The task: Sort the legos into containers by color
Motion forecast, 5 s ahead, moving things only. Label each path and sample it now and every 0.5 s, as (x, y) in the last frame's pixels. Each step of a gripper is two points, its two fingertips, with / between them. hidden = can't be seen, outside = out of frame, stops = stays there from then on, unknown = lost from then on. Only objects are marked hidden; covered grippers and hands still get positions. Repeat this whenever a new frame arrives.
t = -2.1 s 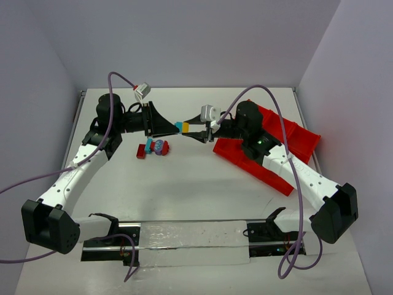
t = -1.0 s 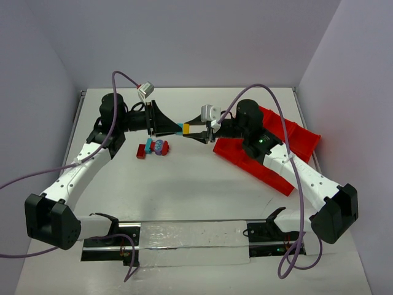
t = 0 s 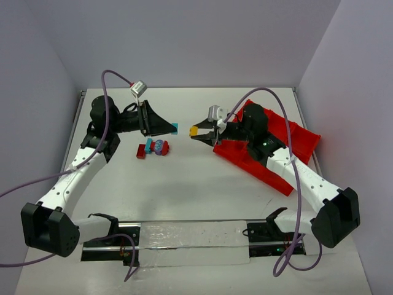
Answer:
small yellow brick: (193, 131) (218, 112) hidden hidden (255, 109) (250, 113) (250, 113) hidden hidden hidden hidden
small teal brick: (174, 128) (167, 115) (166, 105) (167, 106) (168, 107) (168, 108) (189, 108) (193, 106) stops
robot's left gripper: (176, 129)/(176, 128) (168, 117)/(170, 116) (165, 106)/(169, 104) (166, 107)/(170, 105) (167, 109)/(172, 107) (167, 109)/(172, 107) (188, 109)/(191, 108) (194, 108)/(195, 105) stops
robot's right gripper: (191, 136)/(192, 127) (211, 116)/(216, 110) (244, 104)/(252, 105) (256, 106)/(263, 109) (255, 108)/(261, 111) (250, 98)/(264, 106) (228, 91)/(242, 92) (205, 129)/(214, 116) (196, 119)/(204, 101) (189, 116)/(195, 100) (189, 112)/(192, 104)

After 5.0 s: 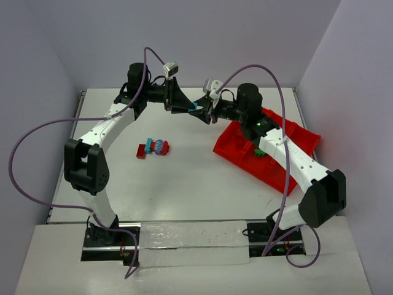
small teal brick: (193, 108) (194, 109) hidden hidden hidden (274, 116) (281, 130) stops
robot's left gripper: (194, 110)/(195, 107) (187, 107)/(190, 99) (159, 105)/(169, 96) (155, 108)/(167, 99) (155, 109)/(167, 101) (153, 109)/(165, 101) (148, 112)/(162, 104) (139, 136)/(153, 130) (133, 158)/(148, 154) (131, 158)/(145, 154) (135, 151)/(144, 149)
robot's right gripper: (189, 112)/(192, 104) (193, 115)/(197, 108) (267, 105)/(274, 107) (283, 119)/(288, 124) (276, 112)/(290, 122) (278, 109)/(290, 118) (256, 106)/(270, 112) (199, 113)/(214, 112) (194, 122)/(208, 120) stops

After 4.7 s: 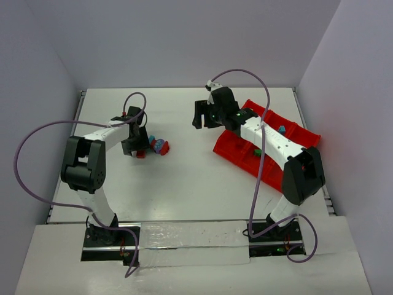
red rectangular brick: (141, 151) (139, 151) (163, 141) (216, 120) (228, 127) (234, 135) (233, 143) hidden hidden hidden hidden
robot's left gripper: (132, 155)/(145, 152) (137, 150)/(143, 149) (146, 124)/(153, 123) (214, 119)/(220, 119) (233, 127)/(238, 127) (232, 127)/(243, 126) (178, 107)/(190, 104) (130, 130)/(141, 125) (140, 144)/(147, 142) (138, 144)/(151, 144) (141, 144)/(154, 144)
robot's right gripper: (193, 123)/(208, 121) (194, 124)/(209, 122) (199, 123)/(215, 121) (256, 111)/(272, 117) (261, 113)/(278, 120) (261, 114)/(278, 121) (225, 124)/(242, 125) (164, 148)/(178, 139) (165, 149)/(179, 143) (174, 148)/(189, 143) (175, 147)/(190, 142)

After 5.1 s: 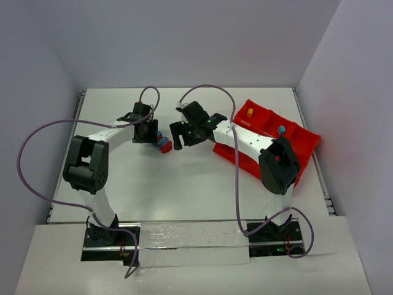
long teal brick: (157, 138) (164, 142) hidden hidden hidden hidden (166, 144) (170, 141) (171, 142) (170, 140) (170, 138)
purple and red lego piece: (164, 144) (173, 144) (177, 144) (176, 144) (176, 143) (176, 142) (176, 145) (180, 143) stops
robot's left gripper: (143, 142)/(155, 142) (153, 142)/(165, 143) (157, 147)/(168, 148) (159, 147)/(168, 149) (162, 146)/(166, 147) (162, 146)/(166, 147) (162, 152)/(167, 152) (167, 150)/(171, 150) (168, 150)/(173, 150) (168, 149)/(172, 149) (169, 146)/(174, 146)
robot's right gripper: (175, 148)/(191, 143) (177, 149)/(193, 144) (180, 147)/(196, 142) (185, 145)/(201, 141) (185, 145)/(201, 140) (187, 144)/(203, 139) (181, 143)/(196, 141) (177, 135)/(191, 138) (177, 140)/(190, 145) (172, 137)/(182, 142) (172, 138)/(176, 141)

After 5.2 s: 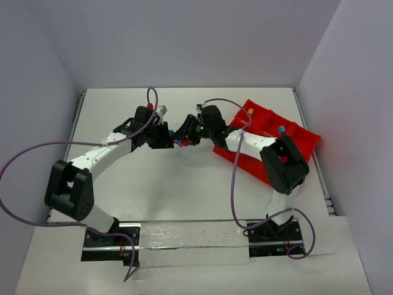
long teal brick: (171, 137) (169, 136) (163, 132) (177, 126) (174, 121) (161, 127) (161, 137) (160, 131) (164, 126) (171, 119) (175, 118)
purple and red lego piece: (182, 141) (190, 141) (205, 140) (235, 121) (206, 133) (199, 143) (198, 149) (195, 154) stops
robot's left gripper: (169, 146)/(173, 146) (160, 141)/(164, 141) (161, 141)/(165, 141) (178, 137)/(182, 137) (175, 132)/(179, 131) (162, 135)/(166, 133) (161, 145)/(165, 143) (160, 138)/(164, 137) (160, 133)/(164, 131) (169, 129)/(172, 129) (174, 126)/(177, 125)
robot's right gripper: (172, 138)/(176, 141) (189, 139)/(194, 142) (197, 139)/(203, 141) (240, 114)/(247, 116) (201, 132)/(207, 131) (194, 146)/(200, 144) (192, 151)/(199, 149) (191, 159)/(199, 156) (183, 151)/(199, 145) (181, 104)/(197, 104) (172, 110)/(186, 114)

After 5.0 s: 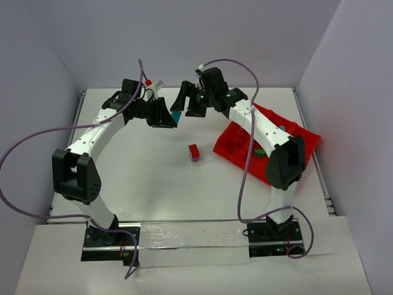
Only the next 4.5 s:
long teal brick: (175, 118) (174, 119) (210, 115) (261, 109) (279, 119) (273, 130) stops
robot's left gripper: (174, 126)/(177, 125) (173, 127)/(176, 126) (163, 125)/(176, 123) (155, 125)/(170, 123) (154, 127)/(170, 126) (157, 126)/(175, 124) (175, 137)/(192, 135) (188, 147)/(206, 143) (189, 150)/(203, 147) (190, 150)/(199, 148)
robot's right gripper: (171, 110)/(185, 114) (171, 114)/(177, 117) (176, 112)/(182, 115) (264, 103)/(271, 107) (284, 114)/(290, 118) (278, 112)/(291, 120) (262, 100)/(277, 107) (260, 104)/(275, 111) (259, 106)/(274, 113) (258, 106)/(273, 113)

